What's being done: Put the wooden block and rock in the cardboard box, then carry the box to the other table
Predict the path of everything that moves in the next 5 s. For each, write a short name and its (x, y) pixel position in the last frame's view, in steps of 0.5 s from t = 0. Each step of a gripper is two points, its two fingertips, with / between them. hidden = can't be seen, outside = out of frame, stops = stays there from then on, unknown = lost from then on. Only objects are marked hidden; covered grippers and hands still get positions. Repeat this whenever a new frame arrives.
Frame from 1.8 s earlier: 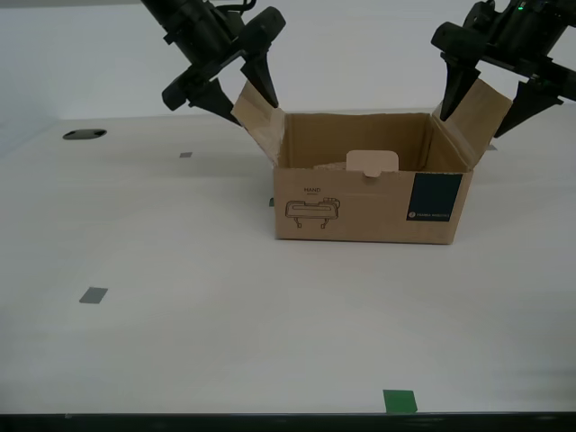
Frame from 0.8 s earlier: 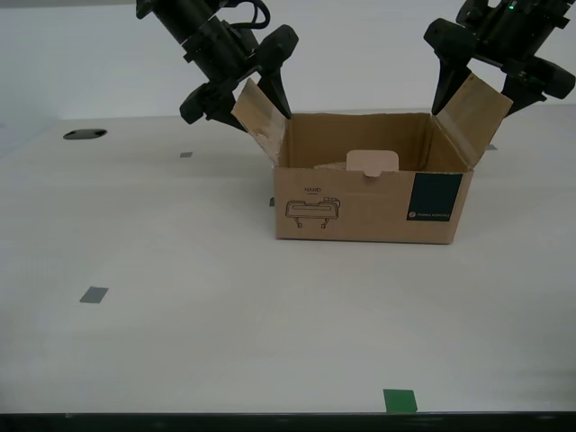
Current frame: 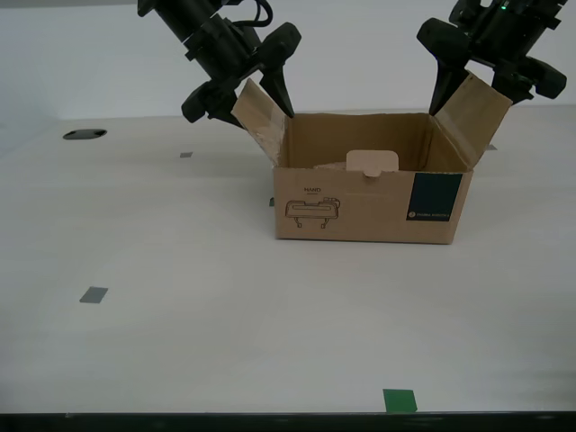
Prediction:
cardboard box: (372, 168) (369, 168) (368, 167) (368, 157) (362, 138) (359, 130) (359, 127) (365, 124) (369, 136) (370, 156) (373, 155)
pinkish rock: (334, 171) (332, 171) (331, 169) (330, 159) (324, 140) (320, 133) (318, 130) (316, 129) (313, 139) (312, 152) (314, 150)
left gripper: (257, 135)/(292, 117) (265, 131)/(283, 121) (272, 126)/(276, 123) (271, 114)/(275, 111) (263, 87)/(267, 85) (256, 76)/(260, 73) (246, 71)/(251, 68) (234, 76)/(238, 73) (234, 82)/(238, 79) (241, 84)/(245, 80) (244, 86)/(248, 82)
right gripper: (431, 114)/(481, 130) (441, 119)/(463, 125) (450, 118)/(454, 120) (453, 107)/(458, 109) (455, 90)/(459, 92) (457, 83)/(461, 86) (461, 77)/(465, 79) (472, 59)/(476, 61) (482, 78)/(487, 81) (488, 118)/(494, 121) (490, 113)/(496, 116)

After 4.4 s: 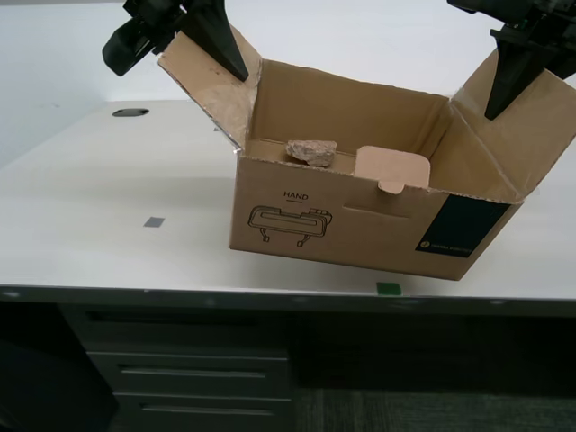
cardboard box: (369, 156) (372, 155) (375, 154) (378, 153) (376, 151) (375, 151) (374, 151) (376, 147) (380, 143) (382, 141) (381, 134)
pinkish rock: (311, 152) (314, 151) (317, 149) (318, 148) (318, 146) (317, 146) (318, 145) (320, 143) (323, 143) (324, 141) (323, 135)
wooden block: hidden hidden hidden (387, 176) (385, 174) (384, 174) (384, 172) (388, 166) (394, 162) (396, 160) (393, 153)
left gripper: (240, 84)/(245, 80) (243, 86)/(248, 82) (246, 88)/(251, 84) (248, 89)/(253, 85) (248, 89)/(252, 86) (246, 90)/(251, 87) (244, 92)/(248, 89) (238, 96)/(243, 94) (235, 100)/(240, 98) (237, 99)/(241, 96) (239, 94)/(243, 91)
right gripper: (488, 119)/(493, 121) (490, 114)/(495, 117) (492, 109)/(498, 112) (494, 105)/(499, 108) (492, 105)/(498, 108) (492, 104)/(497, 106) (494, 98)/(499, 100) (500, 81)/(505, 84) (507, 68)/(512, 72) (509, 64)/(514, 68) (502, 57)/(507, 61)

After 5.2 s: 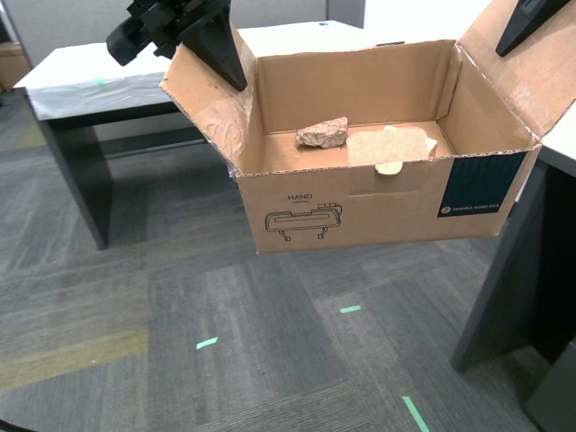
cardboard box: (381, 132) (384, 128) (386, 124) (385, 121) (384, 115) (384, 110) (384, 112) (385, 113) stops
pinkish rock: (322, 133) (326, 128) (328, 124) (328, 121) (327, 115) (328, 110) (329, 112) (329, 113) stops
wooden block: (392, 150) (395, 147) (396, 144) (395, 142) (393, 137) (393, 132) (394, 133) (395, 135) stops
left gripper: (239, 93)/(244, 90) (247, 85)/(251, 82) (252, 79)/(256, 77) (252, 78)/(257, 75) (253, 74)/(258, 71) (257, 68)/(262, 66) stops

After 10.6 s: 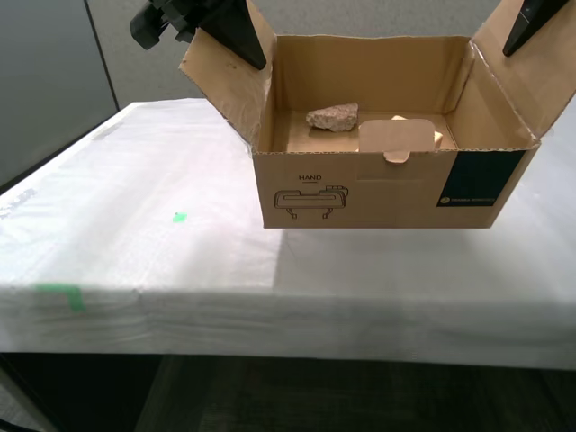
cardboard box: (386, 119) (403, 128) (409, 103) (406, 106) (417, 109) (389, 111) (388, 123) (378, 133) (371, 133) (368, 137) (370, 143)
pinkish rock: (333, 117) (354, 128) (363, 102) (359, 102) (364, 109) (343, 112) (345, 126) (338, 137) (333, 136) hidden hidden
wooden block: (399, 139) (421, 146) (427, 120) (417, 123) (421, 124) (398, 123) hidden (390, 138) (384, 140) hidden hidden
left gripper: (259, 72)/(264, 69) (284, 90)/(288, 87) (293, 64)/(298, 62) (298, 62)/(303, 59) (311, 74)/(315, 71) (293, 78)/(297, 76) (297, 93)/(302, 90) (291, 106)/(296, 103) (284, 106)/(288, 103) (277, 105)/(288, 102) (271, 100)/(292, 97)
right gripper: (506, 56)/(511, 59) (517, 58)/(521, 61) (525, 37)/(529, 40) (508, 53)/(512, 56) (502, 52)/(507, 55) (468, 59)/(472, 61) (457, 70)/(461, 71) (444, 80)/(449, 82) (438, 81)/(443, 83) (435, 82)/(442, 84) (436, 80)/(449, 83)

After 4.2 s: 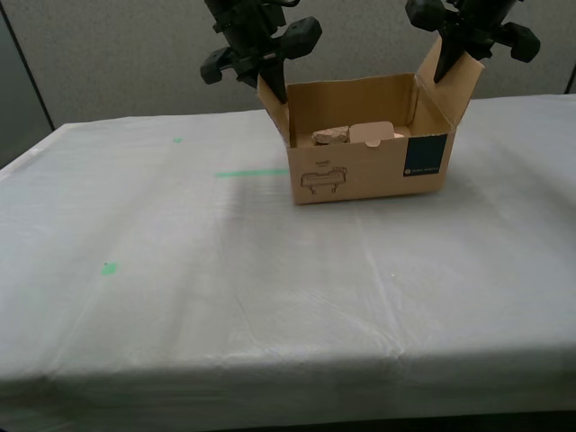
cardboard box: (367, 132) (369, 140) (371, 144) (372, 146) stops
left gripper: (281, 105)/(285, 103) (274, 104)/(290, 101) (267, 92)/(291, 87) (259, 72)/(289, 64) (251, 52)/(287, 40) outside outside outside (127, 77)/(177, 71) (128, 69)/(178, 66) (127, 68)/(177, 67)
right gripper: (436, 82)/(440, 84) (435, 83)/(444, 85) (438, 73)/(459, 77) (444, 56)/(482, 63) (450, 39)/(505, 49) outside outside outside (540, 64)/(574, 77) (533, 86)/(574, 101) (532, 94)/(574, 109)

